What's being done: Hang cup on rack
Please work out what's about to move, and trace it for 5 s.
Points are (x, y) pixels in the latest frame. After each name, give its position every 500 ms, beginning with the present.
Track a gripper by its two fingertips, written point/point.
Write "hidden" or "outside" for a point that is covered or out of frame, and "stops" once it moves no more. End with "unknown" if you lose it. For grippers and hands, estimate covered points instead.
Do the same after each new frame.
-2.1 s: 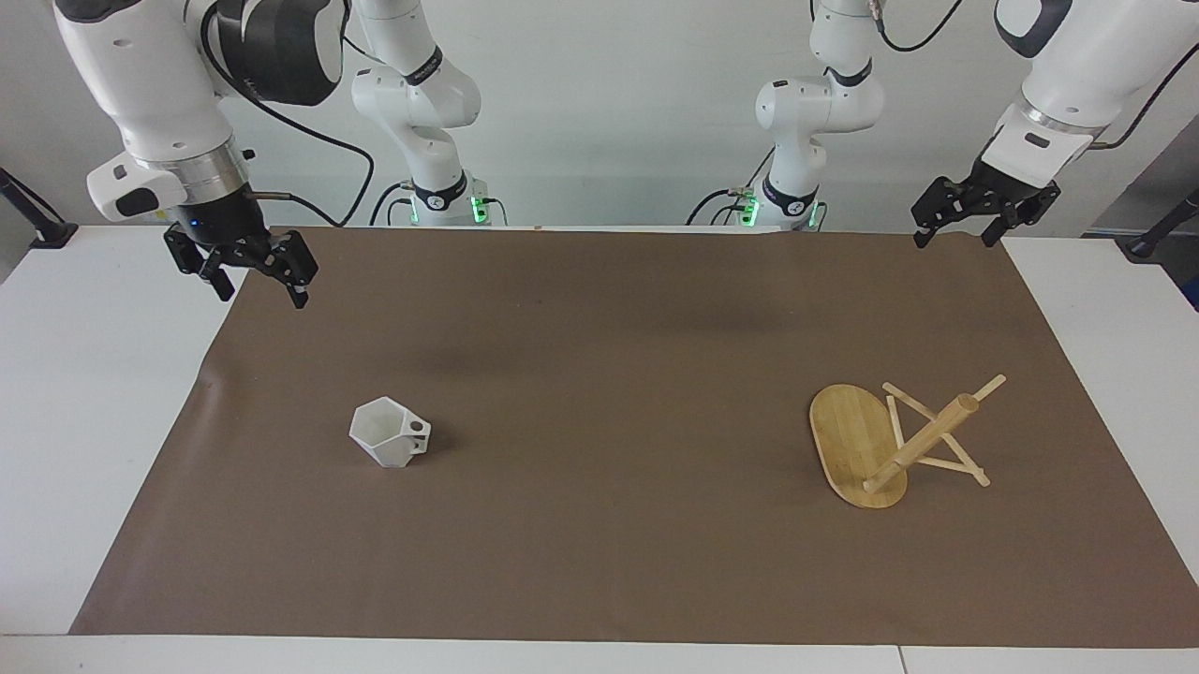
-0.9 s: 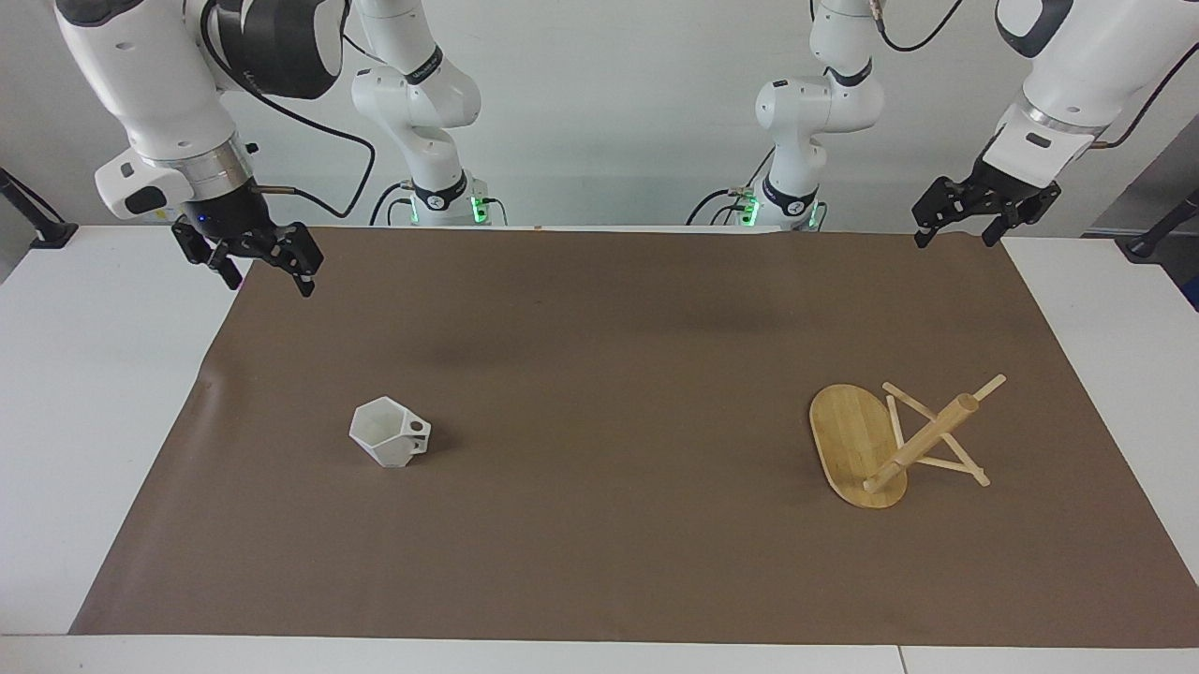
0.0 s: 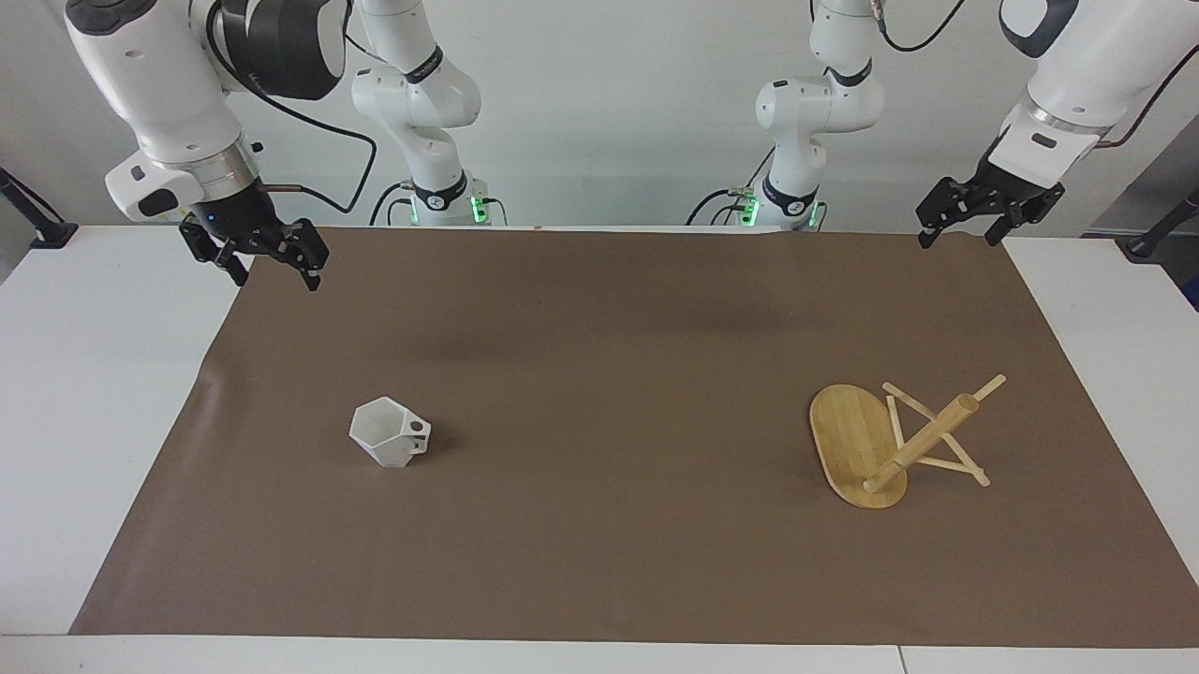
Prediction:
robot's right gripper: (244, 281)/(312, 286) (251, 282)/(318, 286) (254, 292)/(321, 296) (269, 346)/(333, 350) (295, 410)/(355, 412) (323, 434)/(380, 435) (326, 438)/(383, 439) (344, 442)/(370, 442) (356, 441)/(359, 441) (357, 434)/(360, 434) (371, 424)/(375, 424)

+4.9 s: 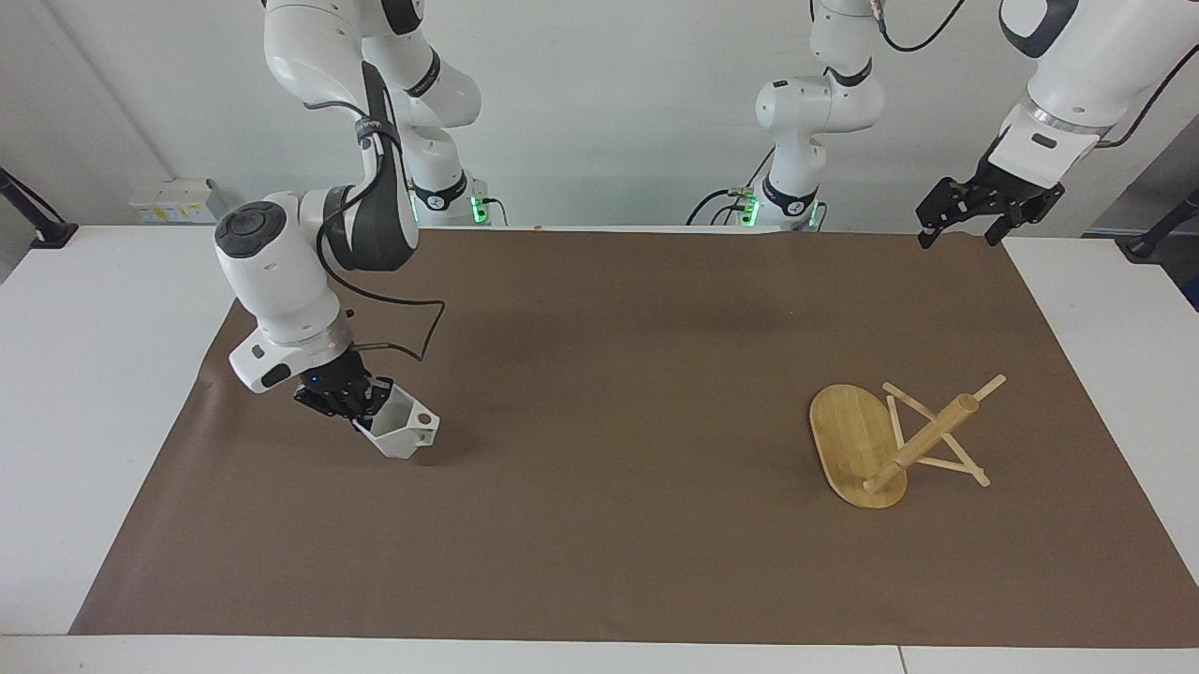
white hexagonal cup: (397, 421) (423, 412) (530, 385) (604, 350) (674, 323) (720, 307) (736, 300) stops
robot's left gripper: (928, 241)/(990, 238) (928, 241)/(990, 238) (925, 241)/(988, 238) (884, 253)/(935, 241) (818, 278)/(843, 252) (807, 295)/(803, 259) (797, 308)/(777, 267) (815, 328)/(781, 282) (780, 337)/(759, 286) (775, 332)/(757, 281) (771, 330)/(752, 278)
robot's right gripper: (363, 427)/(367, 427) (392, 418)/(396, 418) (499, 396)/(502, 395) (576, 367)/(579, 366) (640, 341)/(643, 340) (685, 327)/(688, 325) (703, 316)/(706, 314) stops

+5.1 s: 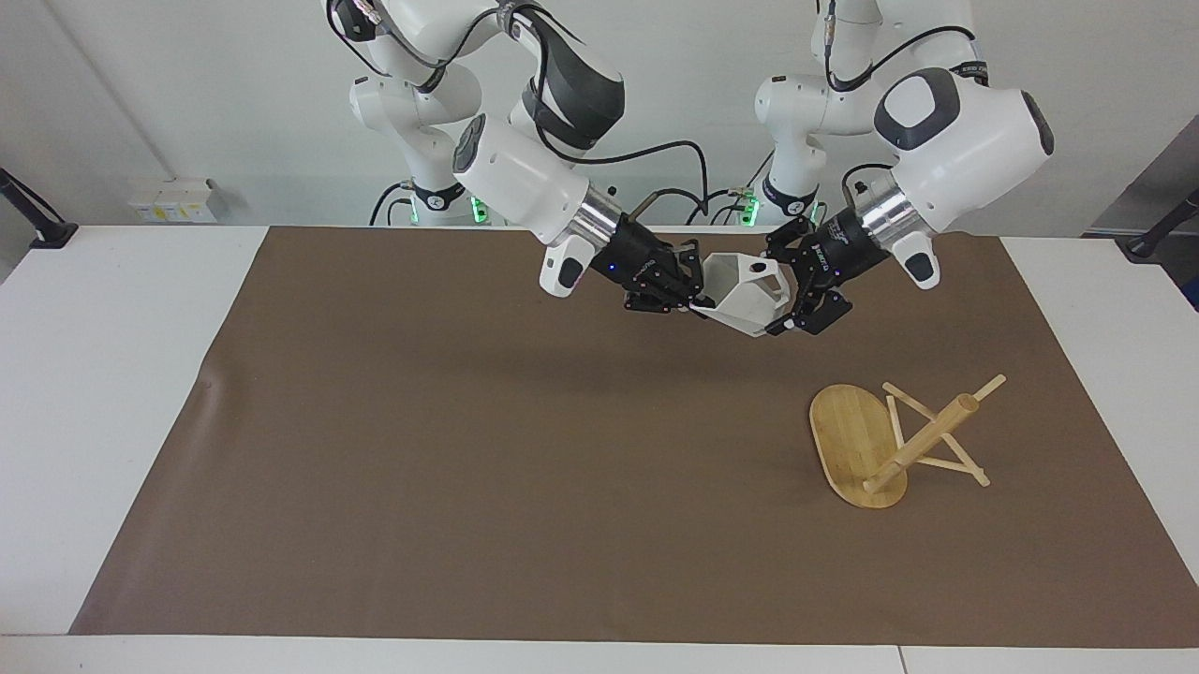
white hexagonal cup: (742, 294) (742, 294) (742, 294) (742, 294) (739, 292) (738, 295) (754, 319) (784, 355) (820, 375) (852, 387) (862, 396)
robot's left gripper: (771, 330)/(752, 278) (766, 331)/(746, 278) (764, 334)/(744, 283) (758, 332)/(743, 293) (756, 332)/(741, 292) (757, 332)/(740, 291) (778, 352)/(754, 313) (814, 375)/(778, 343) (849, 380)/(809, 353) (873, 385)/(830, 364) (876, 391)/(832, 374)
robot's right gripper: (708, 313)/(711, 311) (708, 313)/(711, 311) (708, 314)/(711, 312) (707, 314)/(711, 312) (705, 316)/(714, 310) (681, 323)/(728, 291) (673, 331)/(723, 298) (646, 352)/(698, 320) (511, 403)/(570, 381) (389, 399)/(448, 386) (328, 374)/(391, 369)

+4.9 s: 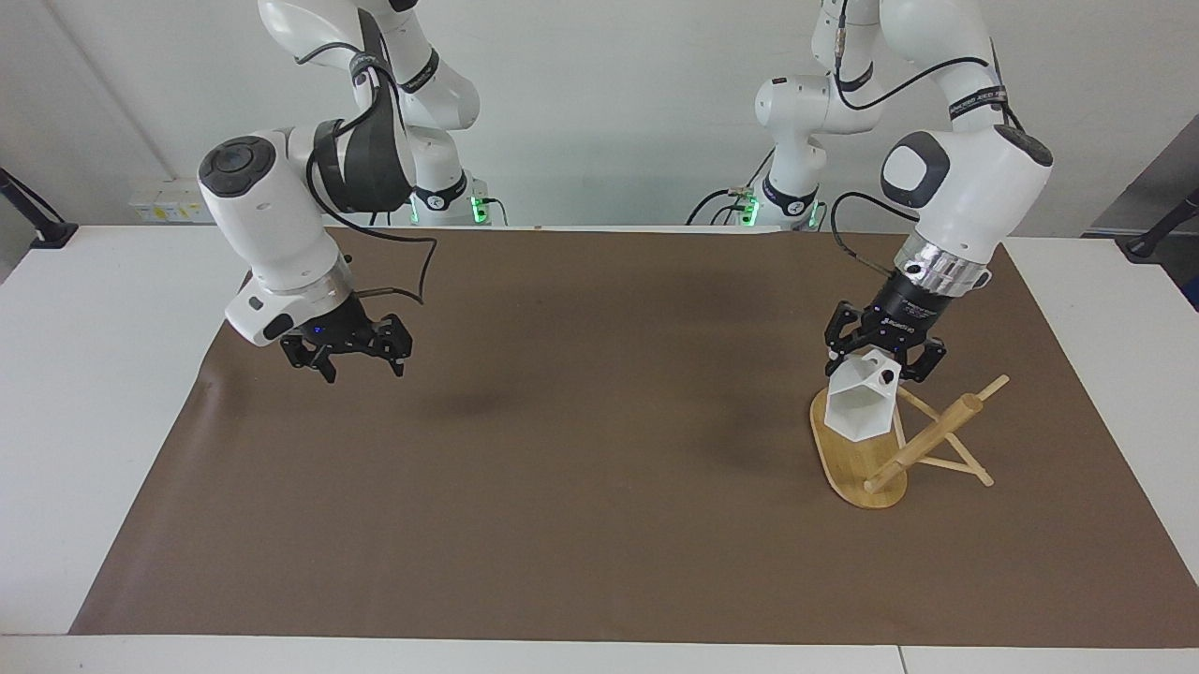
white hexagonal cup: (862, 395) (864, 406) (882, 418) (888, 427) stops
robot's left gripper: (876, 391)/(832, 373) (874, 400)/(831, 385) (889, 410)/(845, 397) (893, 419)/(849, 408) (905, 423)/(862, 413) (903, 424)/(860, 415) (903, 424)/(857, 413) (905, 413)/(849, 396) (908, 383)/(850, 361) (929, 342)/(870, 308) (905, 331)/(873, 284)
robot's right gripper: (335, 378)/(398, 372) (292, 337)/(358, 338) (249, 308)/(316, 314) (223, 291)/(291, 297) (218, 272)/(288, 278) (217, 268)/(285, 275) (227, 264)/(293, 271) (234, 262)/(299, 269) (237, 264)/(303, 270) stops

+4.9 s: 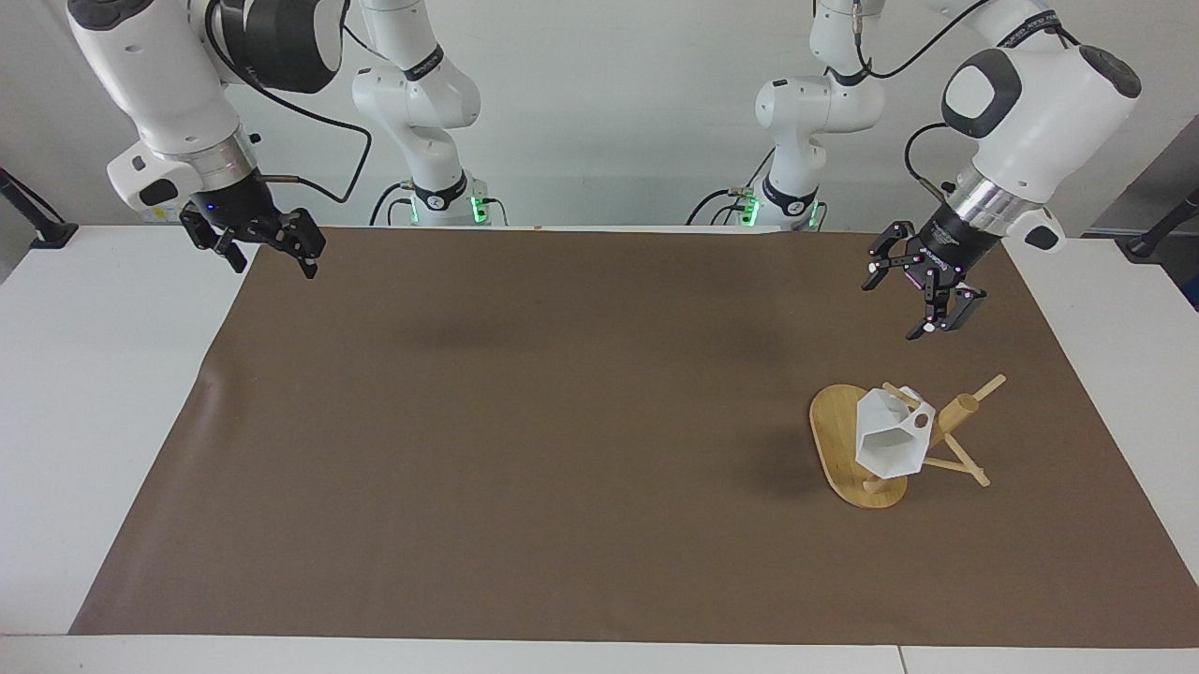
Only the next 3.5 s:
robot's left gripper: (913, 335)/(870, 290) (891, 313)/(890, 272) (880, 291)/(916, 267) (900, 275)/(958, 267) (919, 265)/(985, 264) (922, 245)/(988, 247) (928, 246)/(996, 247) (929, 249)/(998, 250)

